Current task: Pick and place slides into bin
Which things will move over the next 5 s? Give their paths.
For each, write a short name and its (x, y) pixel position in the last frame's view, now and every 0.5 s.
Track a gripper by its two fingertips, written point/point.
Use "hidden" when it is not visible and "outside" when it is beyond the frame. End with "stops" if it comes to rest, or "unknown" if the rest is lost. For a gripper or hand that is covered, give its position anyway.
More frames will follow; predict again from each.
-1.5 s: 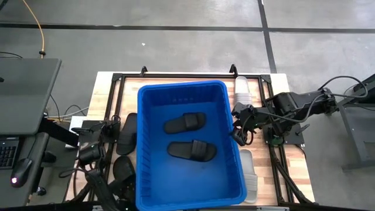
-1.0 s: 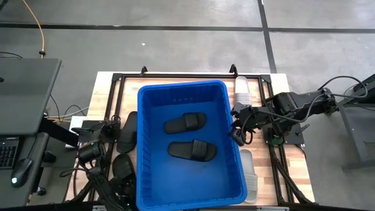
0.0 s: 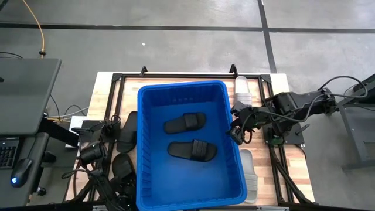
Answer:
black slide sandal: (125, 176) (126, 176) (126, 176) (127, 175) (127, 175) (127, 175) (125, 174) (121, 173) stops
robot's left gripper: (125, 181)/(132, 188) (127, 180)/(133, 186) (128, 179)/(134, 186) (130, 180)/(133, 183) (131, 184)/(133, 186) (129, 182)/(133, 187) (133, 180)/(136, 185) (122, 174)/(125, 177) (126, 173)/(129, 177) (119, 167)/(122, 170) (119, 164)/(120, 166)
robot's right gripper: (225, 133)/(230, 126) (224, 127)/(230, 122) (222, 127)/(229, 123) (211, 148)/(217, 143) (216, 149)/(221, 144) (221, 148)/(227, 142) (222, 148)/(228, 143) (221, 148)/(228, 143) (220, 147)/(227, 142) stops

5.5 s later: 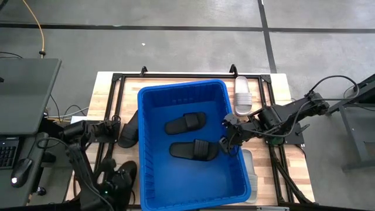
black slide sandal: (121, 185) (118, 200) hidden (141, 192) (150, 178) (152, 175) (154, 173) (172, 152) (187, 131) (190, 125) (191, 121)
robot's left gripper: (122, 173)/(122, 173) (116, 199)/(116, 199) outside (139, 183)/(139, 183) (156, 163)/(156, 163) (159, 158)/(159, 158) (160, 157)/(160, 157) (158, 151)/(158, 159) (161, 137)/(164, 148) (163, 93)/(170, 102) (169, 79)/(175, 88)
robot's right gripper: (218, 144)/(224, 138) (220, 144)/(227, 139) (207, 155)/(211, 152) (202, 154)/(203, 154) (193, 152)/(196, 154) (180, 150)/(184, 153) (179, 153)/(180, 153) (190, 142)/(190, 142) (212, 123)/(212, 122) (220, 122)/(220, 122) (215, 115)/(215, 115)

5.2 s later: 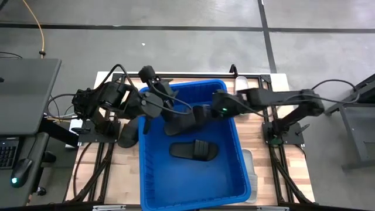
black slide sandal: (191, 120) (185, 121) (181, 120) (179, 120) (178, 120) (179, 121) (180, 122) (183, 123) (186, 125) (188, 134) (190, 143)
robot's left gripper: (173, 80)/(178, 89) (176, 85)/(179, 95) (177, 89)/(180, 99) (178, 92)/(181, 102) (178, 93)/(180, 104) (177, 93)/(180, 104) (177, 94)/(179, 104) (177, 94)/(179, 105) (178, 95)/(179, 105) (178, 98)/(179, 109) (178, 100)/(178, 110)
robot's right gripper: (205, 115)/(205, 115) (196, 113)/(196, 114) (196, 113)/(196, 113) (195, 116)/(196, 116) (196, 117)/(197, 117) (199, 118)/(199, 118) (198, 120)/(199, 120) (195, 108)/(195, 108) (205, 121)/(205, 121) (202, 141)/(202, 141) (198, 140)/(198, 140)

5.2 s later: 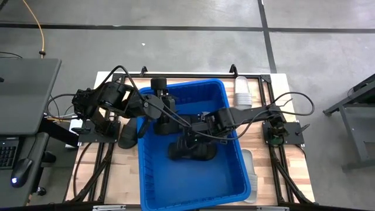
blue plastic bin: (190, 145) (190, 145) (189, 145) (185, 145) (182, 145) stops
black slide sandal: (180, 124) (180, 124) (180, 124) (176, 124) (172, 124) stops
black slide sandal: (193, 150) (193, 150) (192, 150) (188, 150) (184, 149) stops
robot's left gripper: (178, 100)/(178, 110) (178, 100)/(178, 110) (178, 101)/(178, 112) (178, 102)/(178, 112) (179, 104)/(178, 114) (179, 104)/(178, 114) (180, 111)/(178, 122) (175, 107)/(171, 117) (165, 110)/(156, 119) (153, 112)/(147, 120) (153, 116)/(144, 126)
robot's right gripper: (197, 139)/(198, 139) (200, 139)/(201, 139) (200, 139)/(201, 139) (198, 144)/(200, 144) (194, 146)/(205, 146) (192, 147)/(207, 146) (191, 143)/(204, 138) (191, 126)/(204, 121) (179, 112)/(184, 102) (195, 117)/(189, 107) (248, 112)/(231, 101)

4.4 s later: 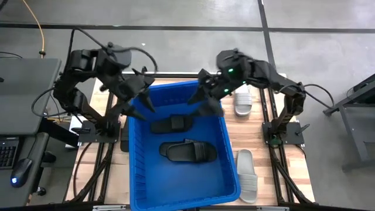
robot's left gripper: (155, 113)/(147, 121) (154, 113)/(146, 122) (174, 144)/(164, 155) (166, 169)/(154, 182) (144, 195)/(131, 208) (136, 155)/(133, 166) (119, 171)/(117, 181) (116, 177)/(113, 187) (119, 168)/(119, 177) (121, 160)/(122, 168) (127, 151)/(128, 161)
robot's right gripper: (190, 114)/(187, 104) (255, 112)/(229, 101) (279, 174)/(250, 155) outside/(242, 209) (238, 169)/(216, 159) (245, 163)/(224, 154) (236, 166)/(218, 157) (231, 166)/(215, 157) (229, 168)/(214, 158) (221, 163)/(209, 156) (217, 156)/(207, 151)

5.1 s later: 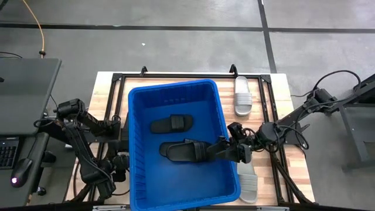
black slide sandal: (191, 152) (191, 152) (191, 152) (191, 152) (191, 152) (193, 151) (195, 151) (196, 151) (197, 152) (193, 150) (203, 142)
blue plastic bin: (181, 145) (181, 145) (181, 145) (181, 145) (181, 145) (183, 145) (185, 145) (187, 144) (187, 146) (182, 144) (191, 140)
black slide sandal: (130, 131) (130, 131) (130, 129) (130, 128) (130, 128) (131, 126) (131, 128) (131, 132) (131, 144) (124, 149) (120, 147)
black slide sandal: (183, 149) (183, 149) (183, 149) (183, 149) (183, 149) (185, 149) (187, 149) (188, 148) (188, 150) (185, 148) (193, 142)
robot's left gripper: (127, 150)/(128, 161) (121, 143)/(123, 152) (123, 140)/(127, 150) (122, 139)/(126, 147) (128, 137)/(130, 146) (131, 131)/(133, 139) (132, 127)/(134, 135) (132, 131)/(132, 132) (132, 148)/(132, 148) (120, 155)/(120, 156) (115, 148)/(115, 148)

